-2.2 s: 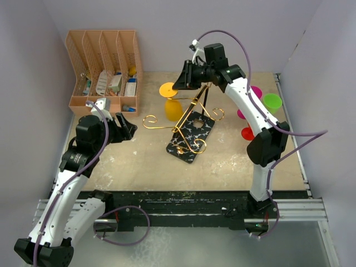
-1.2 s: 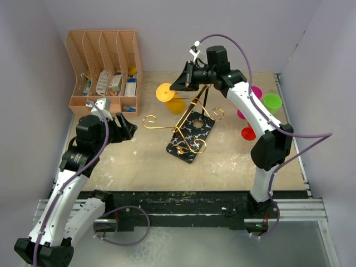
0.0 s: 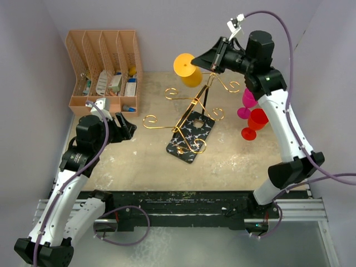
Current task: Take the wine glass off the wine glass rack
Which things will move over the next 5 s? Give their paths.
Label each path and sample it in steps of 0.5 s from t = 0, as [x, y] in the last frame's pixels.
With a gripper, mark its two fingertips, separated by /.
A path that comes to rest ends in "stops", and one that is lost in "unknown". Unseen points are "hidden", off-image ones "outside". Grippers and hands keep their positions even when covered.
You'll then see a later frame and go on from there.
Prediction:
yellow plastic wine glass: [188, 70] [212, 72] [207, 78] [194, 83] [186, 85] [190, 83] [184, 88] [177, 93] [167, 95] [165, 100] [169, 111]
robot's left gripper: [122, 127]/[135, 126] [123, 117]/[135, 116] [151, 104]/[153, 100] [156, 109]/[155, 102] [156, 111]/[153, 103] [157, 115]/[153, 106] [158, 118]/[154, 108] [157, 116]/[156, 114] [156, 116]/[156, 116] [156, 112]/[156, 112] [152, 119]/[152, 119]
robot's right gripper: [192, 61]/[192, 61] [215, 71]/[215, 71] [205, 102]/[205, 102] [168, 116]/[168, 116] [166, 116]/[166, 116] [170, 112]/[170, 112] [167, 118]/[167, 118] [159, 125]/[159, 125] [163, 134]/[167, 126] [200, 123]/[212, 114] [219, 85]/[230, 82]

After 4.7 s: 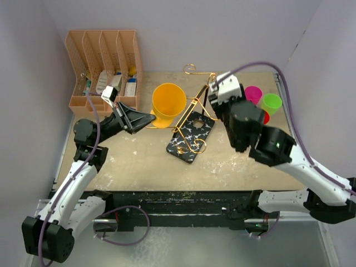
yellow plastic wine glass: [168, 105] [170, 117] [169, 118] [169, 118] [175, 113] [226, 87] [264, 53] [278, 58] [293, 90] [289, 115] [286, 130]
robot's left gripper: [155, 116]/[155, 116] [147, 121]/[147, 121] [145, 123]/[145, 123] [144, 121]/[144, 121] [144, 119]/[144, 119] [136, 118]/[143, 118] [120, 120]/[132, 121] [112, 130]/[125, 130] [110, 134]/[123, 134] stops
robot's right gripper: [218, 97]/[231, 92] [211, 89]/[224, 84] [197, 107]/[206, 99] [189, 114]/[195, 107] [185, 109]/[185, 109] [243, 80]/[243, 80] [284, 66]/[284, 66] [300, 58]/[300, 58] [308, 96]/[308, 96] [290, 130]/[290, 130] [300, 141]/[300, 141]

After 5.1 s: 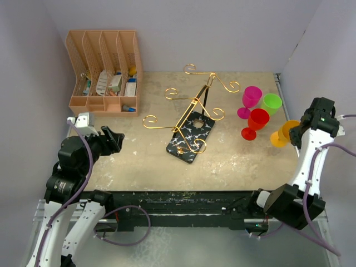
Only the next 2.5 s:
yellow plastic wine glass: [286, 133] [279, 135] [279, 138] stops
robot's right gripper: [293, 143]/[293, 143] [287, 143]/[287, 143] [284, 144]/[285, 146] [288, 134]/[295, 150] [272, 113]/[281, 121] [231, 135]/[249, 127]

